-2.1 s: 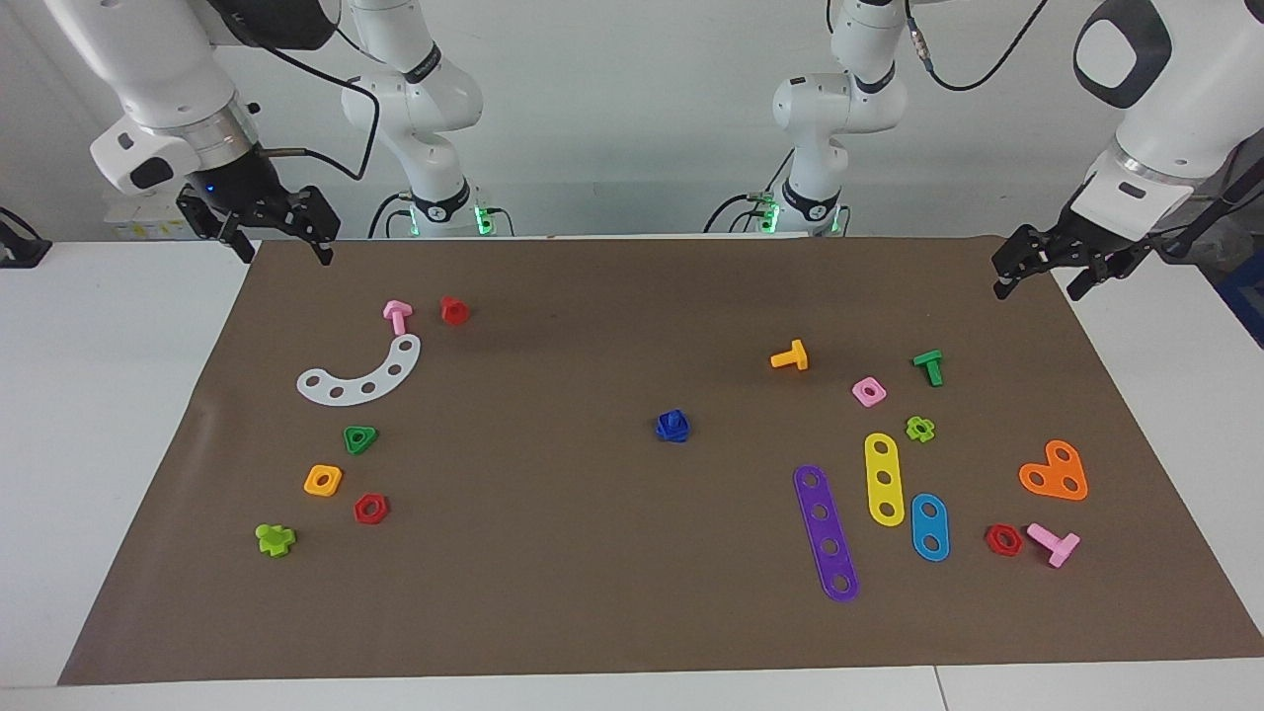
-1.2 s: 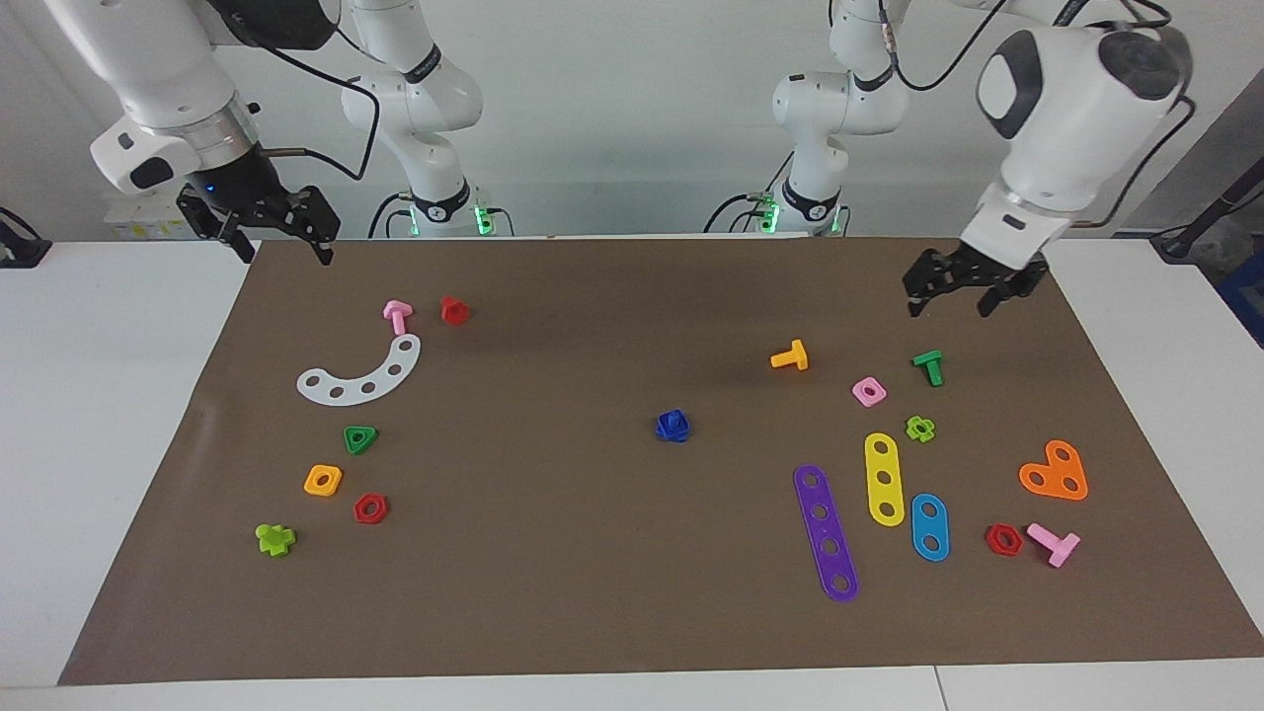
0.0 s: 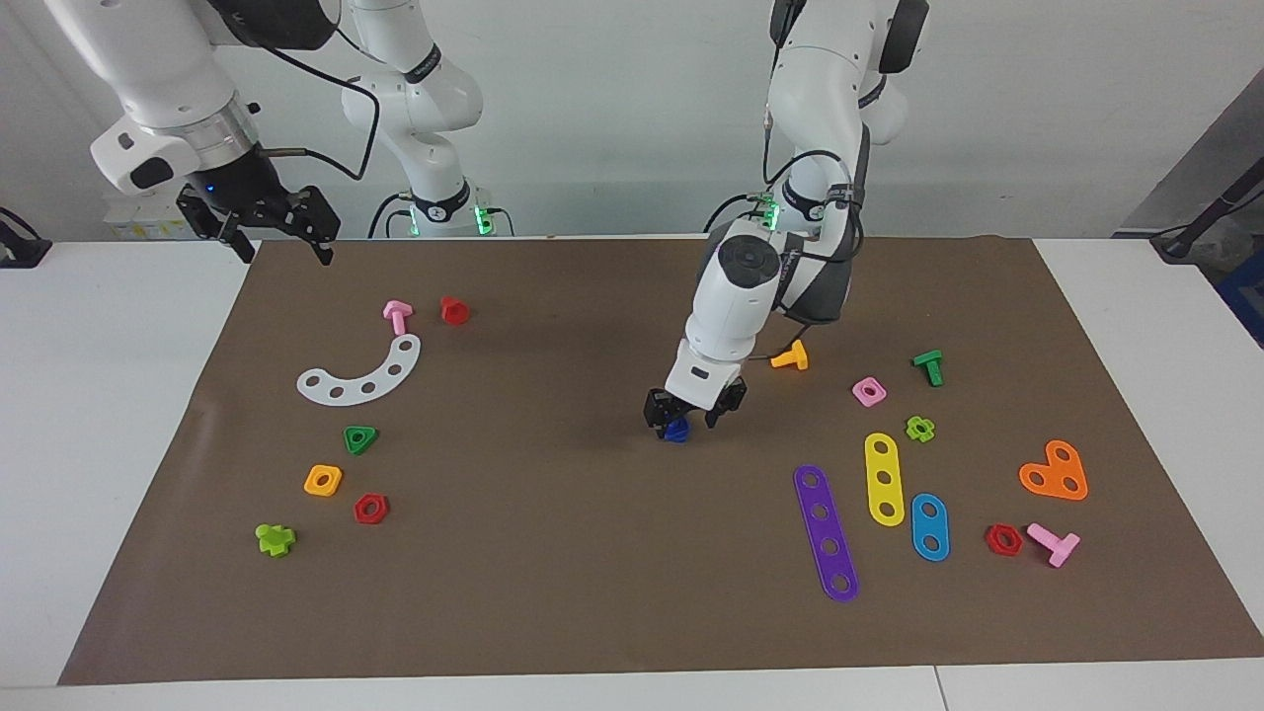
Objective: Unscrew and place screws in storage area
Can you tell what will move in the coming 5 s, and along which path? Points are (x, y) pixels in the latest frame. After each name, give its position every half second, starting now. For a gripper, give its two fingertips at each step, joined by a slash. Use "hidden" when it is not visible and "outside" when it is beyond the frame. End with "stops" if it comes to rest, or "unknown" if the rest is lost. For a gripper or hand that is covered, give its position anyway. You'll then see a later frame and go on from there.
blue square nut: (671, 423) (671, 423) (672, 422) (673, 420) (691, 420) (753, 430) (807, 424) stops
robot's left gripper: (661, 433)/(708, 423) (657, 436)/(694, 428) (656, 431)/(688, 424) (660, 430)/(685, 425) (665, 423)/(691, 417) (754, 432)/(781, 426) (792, 424)/(818, 422) (782, 419)/(830, 417) (906, 407)/(961, 410) (997, 358)/(1059, 360) (1017, 324)/(1085, 326)
robot's right gripper: (251, 257)/(324, 259) (251, 257)/(324, 259) (251, 257)/(324, 259) (251, 257)/(324, 259) (251, 257)/(324, 259) (251, 257)/(324, 259) (251, 257)/(324, 259) (279, 261)/(353, 261) (446, 309)/(515, 311) (604, 378)/(666, 381) (661, 423)/(717, 424)

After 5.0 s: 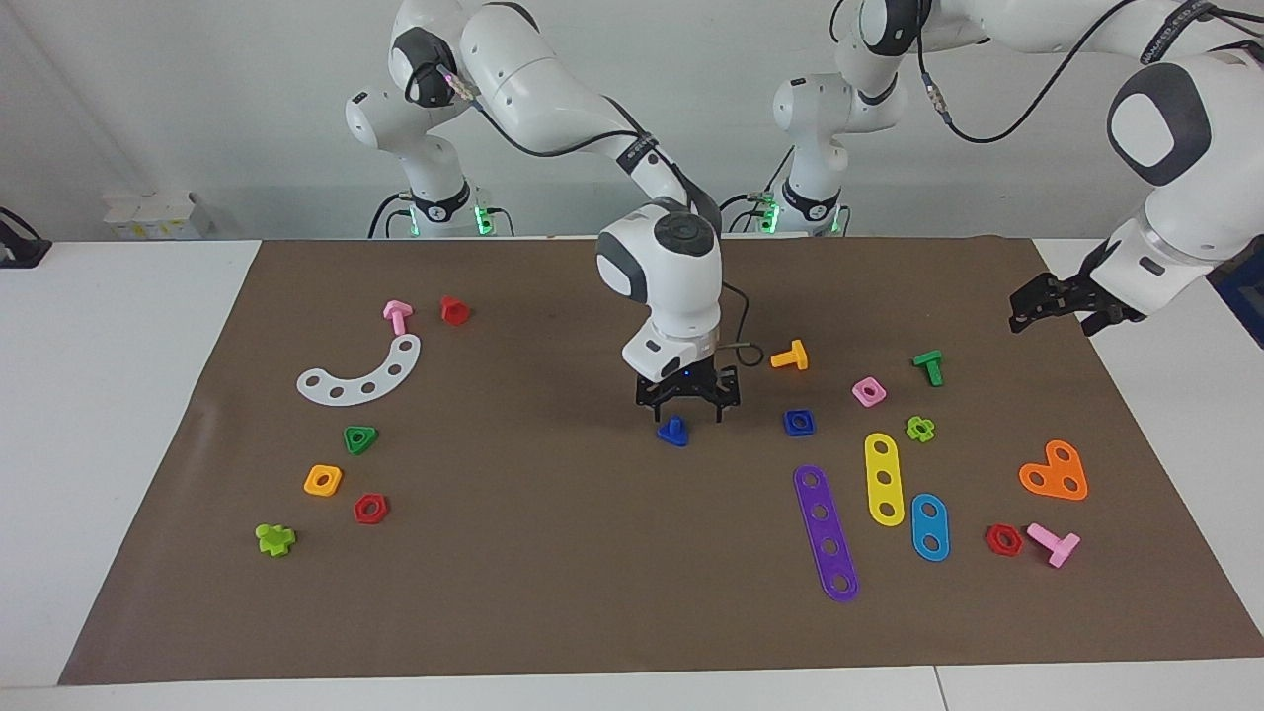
blue triangular-head screw: (673, 431) (673, 431) (673, 431) (672, 432) (539, 444) (425, 437) stops
robot's left gripper: (1019, 325)/(1087, 327) (1014, 319)/(1087, 323) (1019, 315)/(1091, 319) (1008, 306)/(1079, 310) (1000, 279)/(1069, 284) (996, 282)/(1064, 287) stops
robot's right gripper: (660, 420)/(716, 420) (665, 434)/(700, 434) (663, 435)/(692, 435) (668, 437)/(680, 437) (531, 447)/(544, 447) (412, 443)/(423, 440) (413, 446)/(427, 443) (333, 418)/(394, 415) (272, 301)/(337, 304) (219, 253)/(285, 258) (222, 238)/(294, 242)

